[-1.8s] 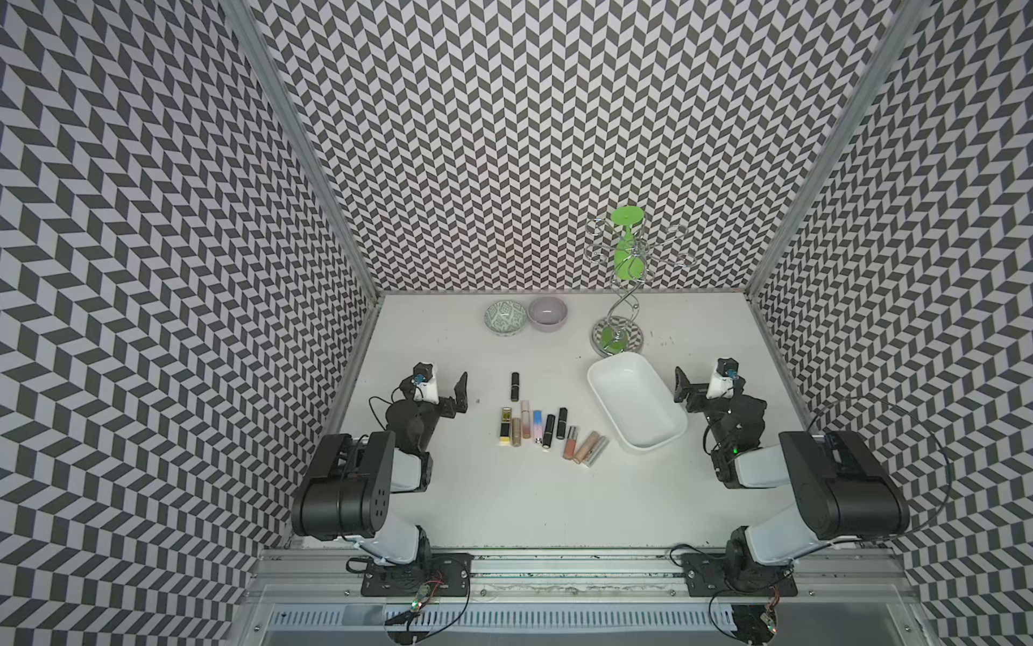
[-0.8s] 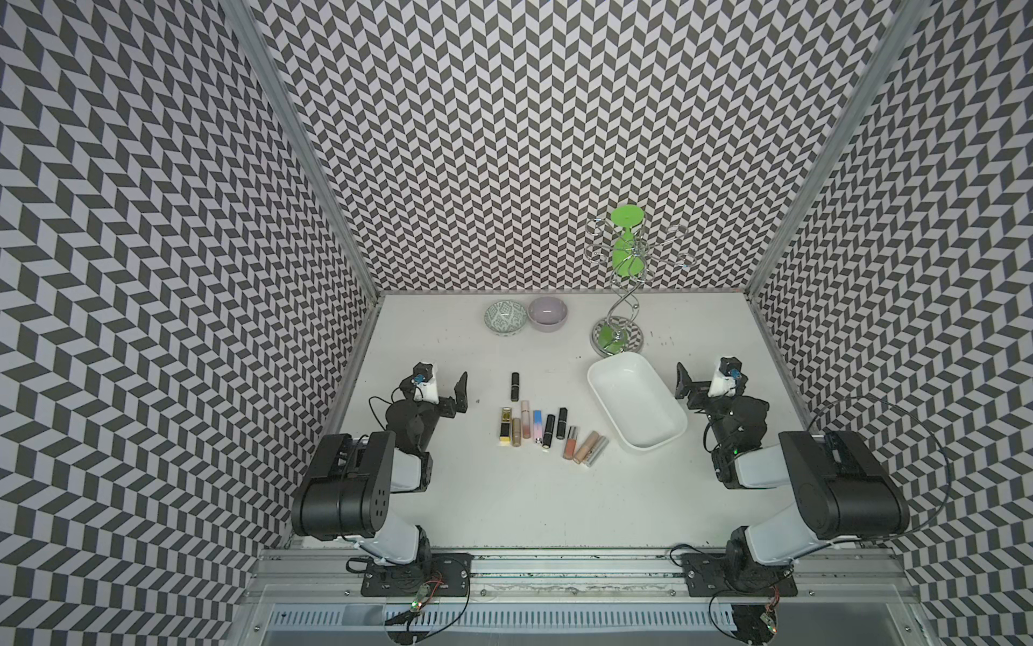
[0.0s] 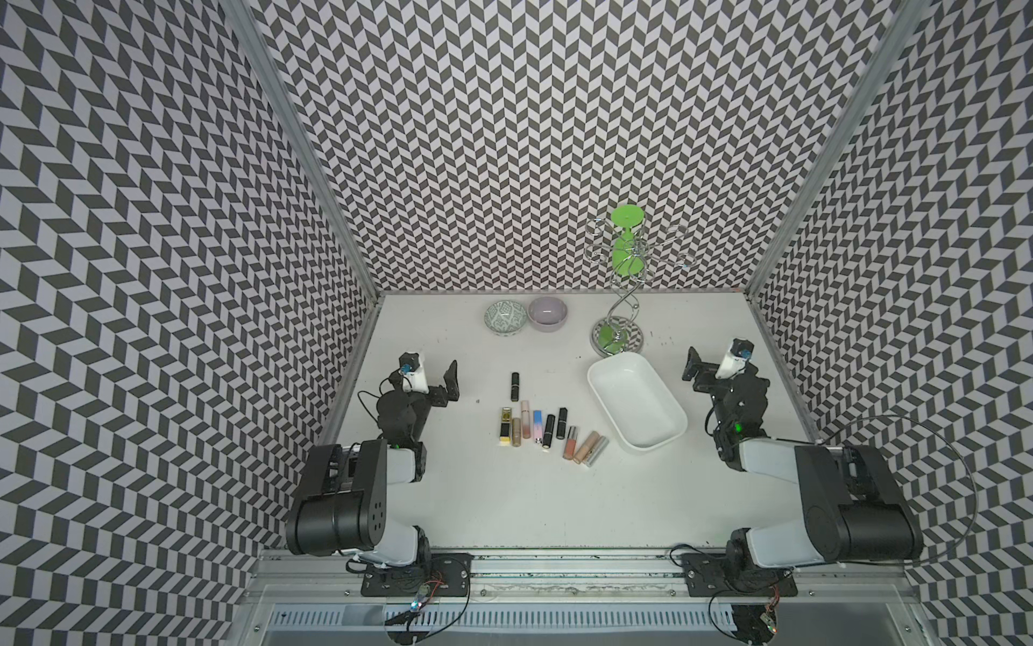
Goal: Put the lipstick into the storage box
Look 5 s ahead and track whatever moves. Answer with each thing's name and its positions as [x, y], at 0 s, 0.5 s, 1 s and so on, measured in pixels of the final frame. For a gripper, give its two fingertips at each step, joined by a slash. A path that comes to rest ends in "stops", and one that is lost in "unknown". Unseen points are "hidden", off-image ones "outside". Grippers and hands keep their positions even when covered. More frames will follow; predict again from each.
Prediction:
white storage box: [636, 401] [636, 401] [636, 401] [636, 401] [636, 401] [644, 408] [654, 417] [669, 436] [677, 444] stops
robot's left gripper: [416, 360]/[454, 363] [417, 347]/[451, 338] [488, 393]/[518, 389] [522, 407]/[551, 412] [520, 405]/[550, 407] [512, 415]/[541, 412] [504, 411]/[533, 409] [521, 408]/[552, 413] [521, 403]/[553, 412] stops
robot's right gripper: [691, 348]/[732, 355] [692, 329]/[726, 348] [652, 342]/[683, 359] [654, 350]/[683, 371] [663, 375]/[691, 404] [656, 406]/[680, 438] [666, 381]/[693, 411] [664, 429]/[692, 464] [675, 397]/[703, 432] [705, 424]/[746, 457] [693, 451]/[732, 479]

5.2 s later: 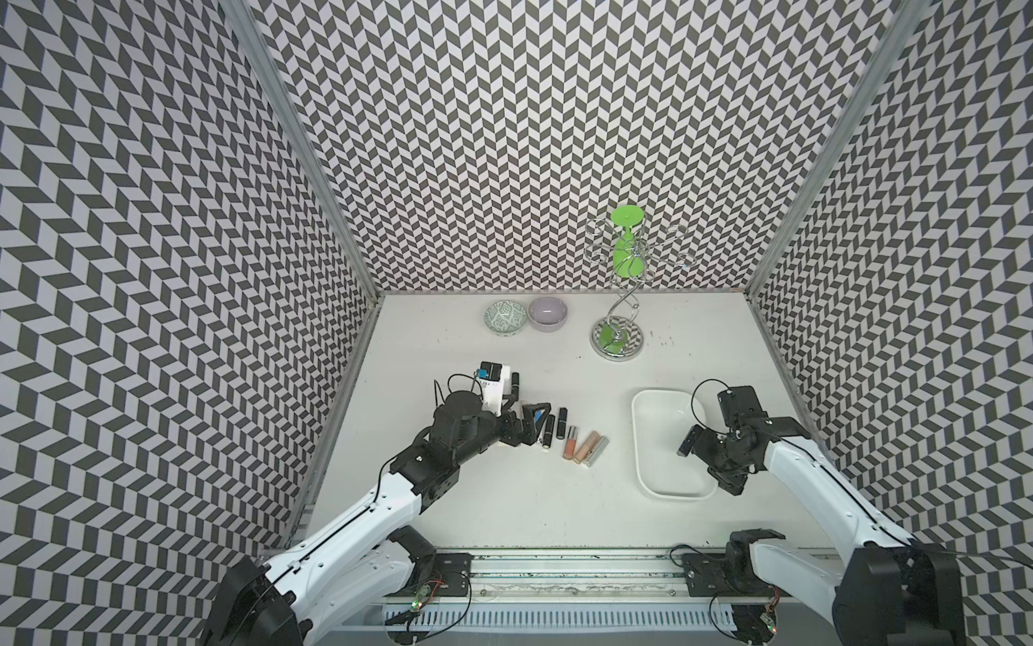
white storage box: [673, 443] [654, 430] [651, 407] [642, 397] [634, 391] [631, 391] [621, 382] [613, 374] stops
robot's right gripper: [679, 452]/[714, 481] [671, 439]/[689, 463] [674, 422]/[681, 437] [667, 413]/[670, 427] [656, 392]/[659, 415] [637, 405]/[650, 435] [610, 406]/[625, 430] [584, 391]/[600, 412] [568, 383]/[587, 401] [588, 409]/[612, 420] [588, 450]/[612, 456]

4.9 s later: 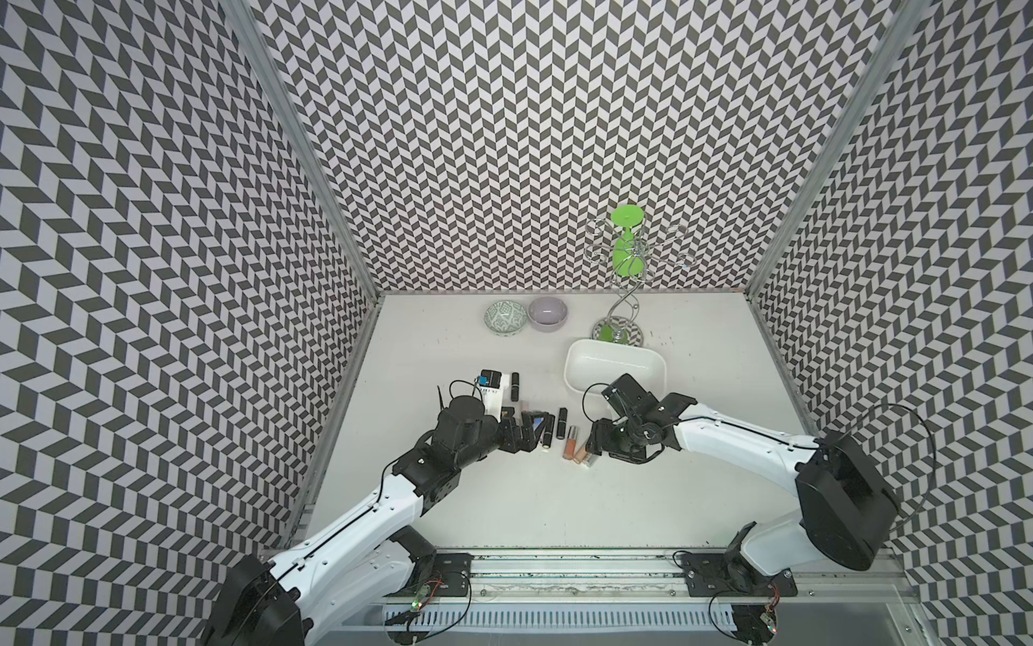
silver lipstick tube: [596, 451] [595, 454] [594, 456] [597, 458] [600, 459] [602, 448] [602, 401] [594, 381] stops
robot's left gripper: [515, 410]/[548, 416] [512, 411]/[545, 417] [511, 412]/[544, 418] [509, 414]/[543, 420] [509, 414]/[542, 421] [509, 415]/[542, 420] [518, 393]/[550, 399] [566, 363]/[586, 369] [577, 370]/[592, 373] [590, 375]/[599, 376] [594, 375]/[598, 375]
robot's right gripper: [587, 448]/[611, 454] [591, 455]/[616, 460] [587, 456]/[612, 461] [588, 460]/[610, 463] [592, 461]/[608, 463] [597, 461]/[608, 461] [590, 427]/[599, 427] [591, 394]/[595, 395] stops

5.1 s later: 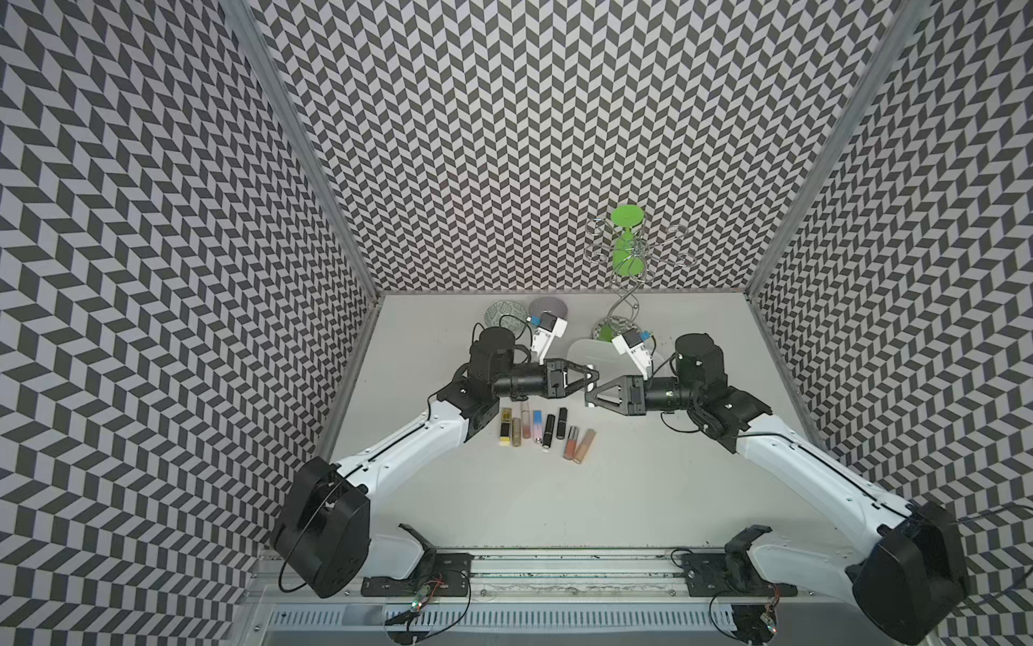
silver lipstick tube: [589, 388] [589, 391] [584, 383] [582, 359] [581, 363] [581, 371] [579, 371] [584, 371] stops
robot's left gripper: [594, 375]/[598, 376] [592, 379]/[597, 380] [584, 375]/[590, 377] [587, 340]/[596, 342] [586, 352]/[595, 355] [584, 364]/[591, 366] [583, 364]/[591, 367] [583, 361]/[594, 364] [588, 357]/[604, 361] [568, 348]/[590, 354] [541, 404]/[564, 409]
robot's right gripper: [586, 396]/[588, 396] [587, 395]/[595, 396] [612, 361]/[634, 368] [630, 371]/[667, 375] [625, 368]/[661, 368] [628, 372]/[663, 372] [630, 376]/[666, 376] [631, 377]/[667, 378] [630, 380]/[664, 380] [616, 395]/[647, 397] [600, 424]/[632, 423]

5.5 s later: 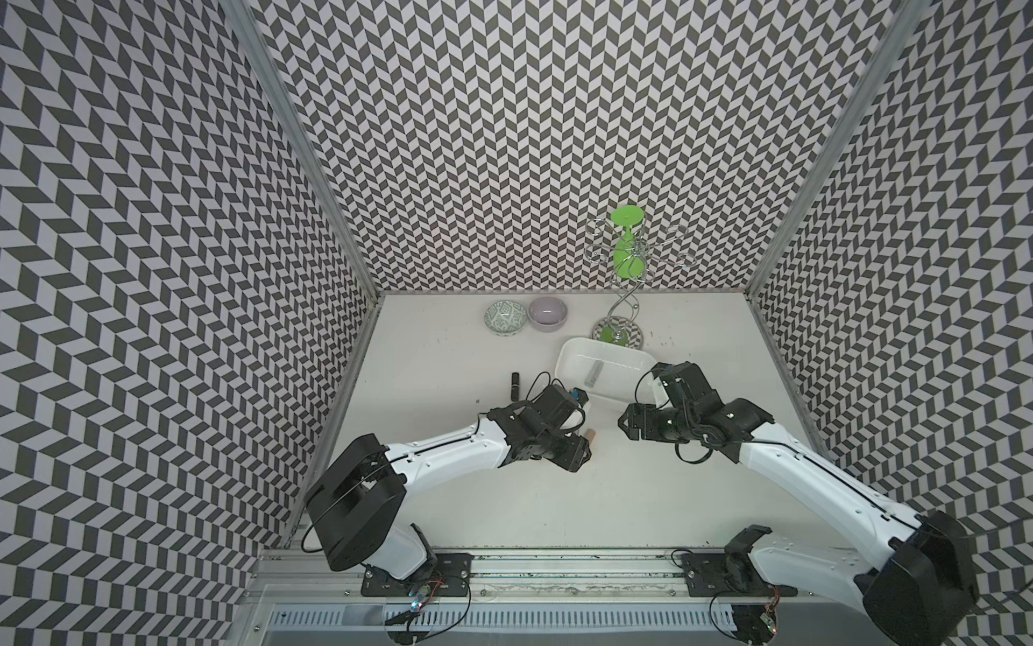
peach lipstick tube: [584, 446] [584, 446] [584, 446] [584, 446] hidden [609, 392] [602, 372] [603, 357] [606, 355] [607, 354] [607, 344]
orange lip gloss with silver cap: hidden hidden [570, 443] [568, 443] hidden [575, 444] [578, 445] [583, 447] [588, 449] [597, 451] [609, 455]
robot's left gripper: [570, 446]/[589, 456] [587, 433]/[605, 444] [582, 437]/[599, 449] [580, 444]/[595, 456] [580, 454]/[588, 460] [599, 448]/[606, 453] [594, 372]/[598, 373] [604, 370]/[607, 371] stops
robot's right gripper: [620, 422]/[652, 425] [645, 417]/[676, 425] [646, 419]/[677, 426] [647, 421]/[677, 430] [645, 422]/[674, 431] [642, 397]/[673, 405] [623, 347]/[635, 349] [611, 348]/[615, 349] [600, 358]/[602, 359] [599, 354]/[600, 354] [600, 345]/[603, 346]

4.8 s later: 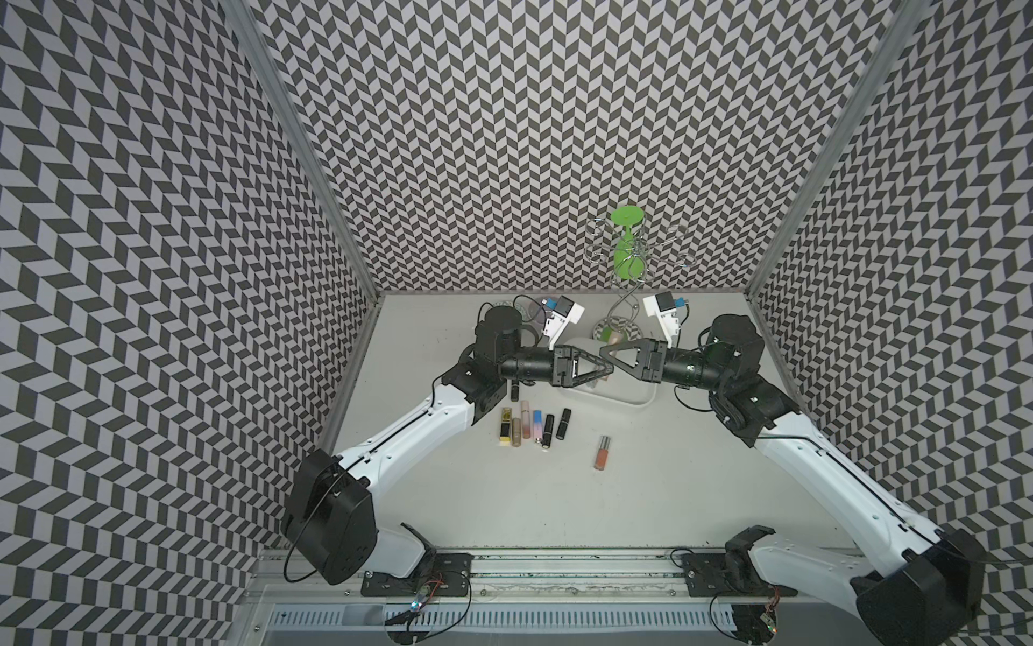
peach lipstick tube: [607, 354] [611, 355] [616, 373] [613, 382] stops
orange lip gloss with silver cap: [602, 452] [614, 457] [626, 460] [641, 466] [659, 474] [680, 482] [696, 490] [712, 499] [702, 497] [682, 493] [662, 489]
robot's left gripper: [609, 367]/[613, 368] [582, 357]/[599, 358] [548, 385]/[572, 389] [547, 390]/[570, 394] [550, 392]/[573, 395] [559, 393]/[581, 396] [564, 395]/[586, 398] [558, 393]/[581, 398] [558, 394]/[581, 399] [557, 396]/[579, 401] [553, 406]/[575, 410]
robot's right gripper: [600, 352]/[601, 353] [604, 338]/[609, 341] [611, 369]/[619, 372] [608, 378]/[615, 381] [605, 375]/[618, 380] [635, 353]/[671, 367] [680, 448]/[719, 478] [692, 470]/[727, 506] [695, 476]/[716, 495] [685, 462]/[693, 470] [647, 449]/[673, 460]

